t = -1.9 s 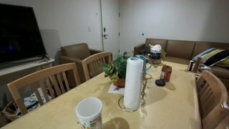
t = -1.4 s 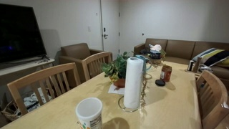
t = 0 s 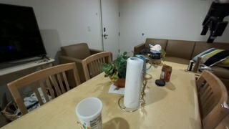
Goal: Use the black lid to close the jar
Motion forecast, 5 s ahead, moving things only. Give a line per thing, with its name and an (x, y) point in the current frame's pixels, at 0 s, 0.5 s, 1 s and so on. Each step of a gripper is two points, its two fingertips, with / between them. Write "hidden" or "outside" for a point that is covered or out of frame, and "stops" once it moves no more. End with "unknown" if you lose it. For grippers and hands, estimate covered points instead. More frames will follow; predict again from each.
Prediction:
gripper: (202, 35)/(208, 42) (201, 35)/(207, 42) (191, 39)/(203, 46) (177, 42)/(187, 48) (169, 49)/(177, 55) (167, 52)/(175, 57) (167, 53)/(175, 59) (164, 62)/(173, 67) (162, 67)/(172, 73) (160, 68)/(170, 74) (160, 71)/(170, 76)

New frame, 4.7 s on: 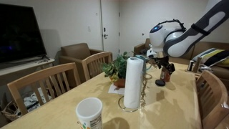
gripper: (160, 68)/(170, 74) (159, 73)/(169, 78) (157, 75)/(166, 80) (155, 76)/(164, 81) (155, 78)/(164, 83) (155, 79)/(164, 84) (155, 80)/(163, 85) (156, 81)/(164, 86) (156, 80)/(165, 85) (157, 81)/(164, 85) (156, 79)/(163, 83)

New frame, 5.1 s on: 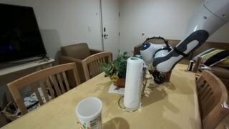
black lid: (159, 81) (163, 76) (166, 75) (166, 73) (168, 65) (171, 65) (172, 63) (172, 62) (171, 61) (171, 61) (171, 62)
gripper: (155, 78)/(162, 83) (159, 72)/(166, 77) (161, 72)/(169, 77) (161, 70)/(169, 75) (163, 61)/(170, 67) (168, 62)/(174, 67) (169, 61)/(176, 66) (169, 58)/(174, 62) (168, 58)/(174, 62) (168, 58)/(174, 62) (168, 60)/(174, 65)

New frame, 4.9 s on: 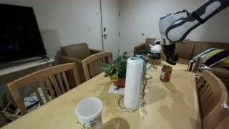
black lid: (171, 62) (170, 63) (169, 64) (167, 65) stops
gripper: (168, 60)/(174, 64) (168, 62)/(173, 66) (167, 62)/(172, 65) (165, 63)/(170, 66) stops

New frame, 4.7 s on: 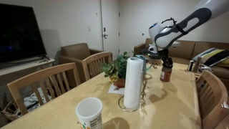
gripper: (165, 64)/(170, 67) (165, 64)/(171, 67) (165, 63)/(171, 67) (165, 61)/(171, 65) (165, 58)/(170, 63) (164, 58)/(169, 63) stops

